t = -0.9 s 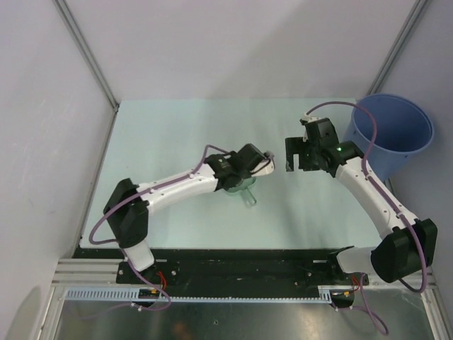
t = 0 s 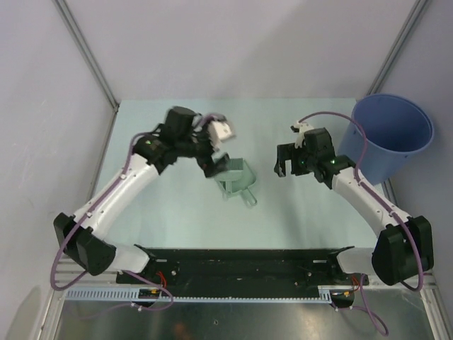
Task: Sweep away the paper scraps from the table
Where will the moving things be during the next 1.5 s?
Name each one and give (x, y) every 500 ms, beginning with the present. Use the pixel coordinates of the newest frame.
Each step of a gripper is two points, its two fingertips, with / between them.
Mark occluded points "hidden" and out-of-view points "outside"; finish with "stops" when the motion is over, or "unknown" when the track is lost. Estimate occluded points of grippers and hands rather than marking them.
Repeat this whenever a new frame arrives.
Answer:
robot's left gripper: (219, 145)/(229, 169) (154, 162)/(177, 169) (147, 170)/(170, 171) (147, 165)/(170, 167)
robot's right gripper: (276, 169)/(297, 165) (299, 168)/(322, 167) (311, 179)/(334, 180) (309, 168)/(331, 168)

